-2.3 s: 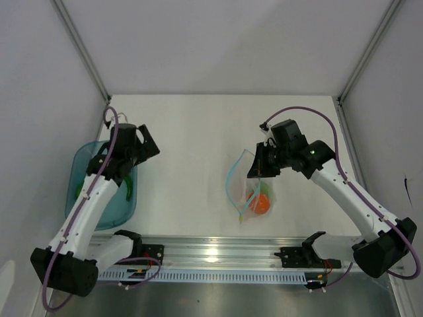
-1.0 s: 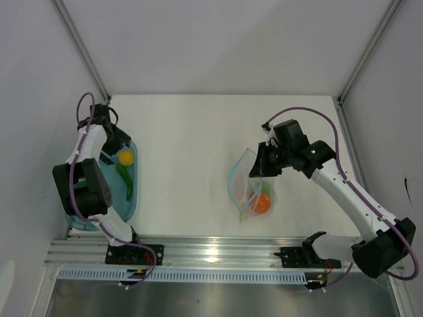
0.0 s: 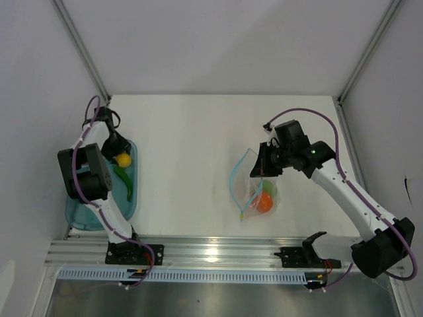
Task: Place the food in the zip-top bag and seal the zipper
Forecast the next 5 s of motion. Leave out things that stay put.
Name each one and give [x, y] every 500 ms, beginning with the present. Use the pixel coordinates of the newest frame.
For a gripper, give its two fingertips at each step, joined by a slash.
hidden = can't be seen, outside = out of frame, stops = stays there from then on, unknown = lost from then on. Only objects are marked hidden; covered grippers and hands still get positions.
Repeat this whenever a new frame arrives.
yellow lemon: [124, 160] [122, 163] [135, 153] [189, 158] [230, 176] [242, 191] [242, 199] [246, 199] stops
robot's left gripper: [118, 164]/[128, 156] [116, 167]/[125, 159] [119, 157]/[129, 148] [181, 154]/[192, 152] [233, 181]/[241, 184] [234, 188]/[244, 190] [221, 178]/[239, 184] [146, 166]/[168, 157] [111, 182]/[130, 165] [108, 193]/[123, 176] [118, 199]/[130, 186]

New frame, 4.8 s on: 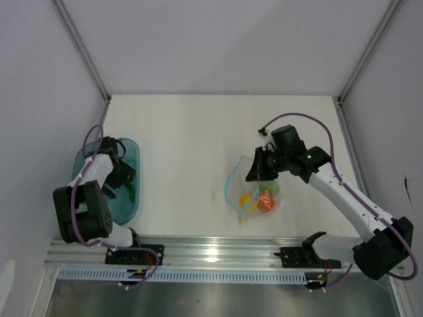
long green chili pepper: [126, 183] [123, 184] [120, 173] [175, 165] [212, 190] [226, 204] [237, 198] [242, 195] [250, 191] stops
robot's left gripper: [115, 197]/[129, 182] [121, 195]/[126, 188] [117, 175]/[117, 175] [178, 172]/[178, 172] [209, 199]/[209, 199] [221, 211]/[221, 211] [234, 204]/[234, 204] [242, 193]/[242, 193] [239, 192]/[249, 187] [217, 179]/[231, 177] [133, 183]/[152, 168]

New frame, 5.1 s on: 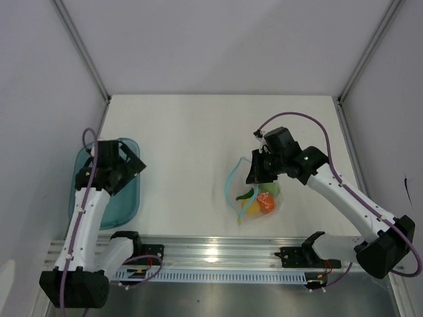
green bell pepper: hidden [91, 191] [91, 191] [91, 191] [90, 191] [90, 189] [107, 175] [157, 162] [217, 180] [234, 189] [240, 189]
orange-red round fruit: [265, 203] [264, 203] [264, 203] [264, 203] [264, 203] [263, 203] [263, 203] [263, 202] [261, 201] [259, 200] [257, 197]
pale green round vegetable: [269, 189] [268, 189] [268, 189] [268, 189] [268, 189] [268, 189] [267, 189] [267, 188] [266, 187] [262, 186] [260, 185]
robot's left gripper: [124, 184]/[142, 168] [95, 205]/[107, 183] [90, 204]/[99, 184] [84, 202]/[91, 183] [85, 201]/[92, 181] [86, 194]/[91, 182] [100, 187]/[105, 174] [154, 158]/[162, 152] [212, 183]/[218, 185] [223, 186]/[232, 185] [228, 185]/[247, 182]

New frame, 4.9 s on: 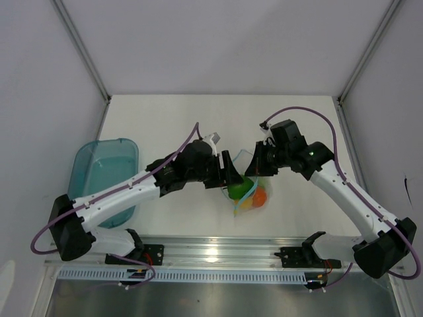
clear zip-top bag with blue zipper: [247, 186] [247, 187] [247, 187] [249, 186] [249, 181] [245, 188] [238, 190] [232, 185] [229, 186] stops
yellow lemon: [245, 201] [246, 203] [248, 204] [250, 206] hidden [247, 210] [243, 214] [242, 210] stops
green bell pepper: [240, 188] [240, 191] [240, 194] [243, 197] [247, 192] [240, 188] [230, 187] [221, 188] [218, 195] stops
orange-red round fruit: [257, 197] [258, 198] [259, 199] [260, 200] [247, 201] [244, 205] [241, 209] [237, 212] [234, 214] [235, 214] [242, 215]
pale green round vegetable: [260, 185] [260, 185] [260, 187] [260, 188] hidden hidden hidden [228, 195] [226, 195] [227, 196] [232, 197]
robot's left gripper: [228, 184]/[243, 181] [212, 181]/[231, 180] [214, 179]/[226, 180] [232, 182]/[232, 182] [237, 178]/[237, 178] [227, 191]/[227, 191] [229, 189]/[229, 189] [220, 182]/[220, 182] stops
robot's right gripper: [246, 174]/[246, 174] [247, 173]/[247, 173] [248, 175]/[248, 175] [249, 176]/[249, 176] [255, 166]/[255, 166] [254, 172]/[254, 172] [244, 169]/[244, 169] [246, 169]/[263, 166] [255, 204]/[261, 200] [241, 209]/[246, 206] [248, 202]/[248, 202]

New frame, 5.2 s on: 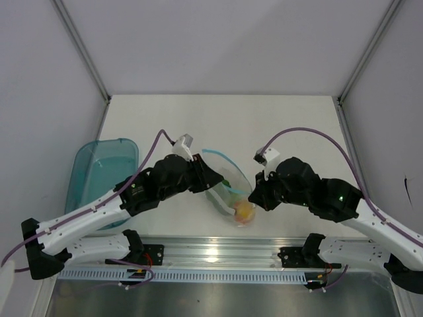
clear zip-top bag with blue zipper: [230, 188] [234, 199] [236, 217] [239, 221] [236, 222] [233, 224] [230, 222] stops
yellow lemon: [244, 210] [252, 220] [254, 230] [254, 231] [253, 231] [251, 230] [249, 225] [251, 225] stops
green bell pepper: [220, 193] [229, 203] [226, 220] [227, 220] [225, 222] [221, 224] [217, 224] [219, 225] [221, 226] stops
orange-red round fruit: [244, 215] [253, 226] [256, 238] [255, 239] [254, 238] [252, 237] [251, 232] [253, 232] [256, 232] stops
pale green round vegetable: [233, 197] [239, 208] [240, 223] [239, 224] [238, 223] [236, 223] [234, 220] [235, 220] [237, 220] stops
robot's left gripper: [219, 178]/[222, 177] [220, 165]/[230, 190] [241, 189]/[235, 220] [251, 201]/[240, 229] [249, 206]/[243, 225] [242, 210]/[241, 212] [235, 209]/[235, 209] [239, 209]/[239, 209] [241, 210]/[241, 210] [251, 193]/[252, 205] [255, 198]/[255, 203]
robot's right gripper: [250, 197]/[250, 197] [249, 207]/[249, 207] [250, 216]/[250, 216] [249, 215]/[249, 215] [249, 212]/[249, 212] [249, 214]/[249, 214] [246, 207]/[256, 194] [249, 217]/[255, 207] [249, 208]/[249, 208] [244, 211]/[244, 211] [244, 211]/[244, 211]

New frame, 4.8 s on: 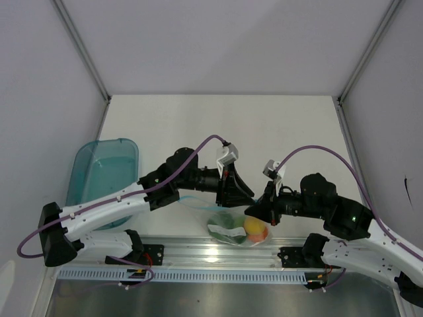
clear zip-top bag with blue zipper: [231, 221] [231, 221] [242, 222] [247, 224] [230, 225] [228, 227] [230, 228] [233, 226] [237, 223] [245, 218] [246, 215]
yellow lemon: [254, 225] [254, 226] [265, 225] [268, 224] [256, 222] [253, 227] [254, 230] [258, 228] [263, 223] [269, 216] [270, 211]
long green chili pepper: hidden hidden hidden hidden hidden hidden hidden hidden [236, 238] [244, 234] [245, 231]
green bell pepper: [223, 227] [223, 227] [234, 228] [244, 228] [228, 229] [222, 231] [223, 232] [225, 231] [229, 230] [233, 225] [232, 222]
orange-red round fruit: [258, 232] [258, 232] [270, 234] [276, 232] [261, 226] [255, 233] [258, 235] [260, 233] [265, 229] [269, 222] [268, 217]
pale green round vegetable: [239, 221] [239, 222] [250, 221] [256, 221] [243, 222] [238, 226] [239, 227] [241, 225] [245, 222] [249, 217] [249, 213]
robot's left gripper: [255, 196]/[255, 202] [254, 203]/[254, 203] [254, 202]/[254, 202] [247, 208]/[247, 208] [246, 206]/[246, 206] [244, 212]/[244, 212] [244, 215]/[244, 215] [244, 215]/[244, 215] [239, 209]/[239, 209] [217, 211]/[217, 211] [200, 212]/[200, 212]
robot's right gripper: [244, 211]/[244, 211] [245, 211]/[245, 211] [253, 205]/[253, 205] [257, 203]/[257, 203] [246, 214]/[249, 206] [255, 214]/[261, 197] [245, 219]/[248, 206] [245, 216]/[245, 216] [261, 200]/[261, 200] [267, 194]/[267, 194] [275, 188]/[275, 188]

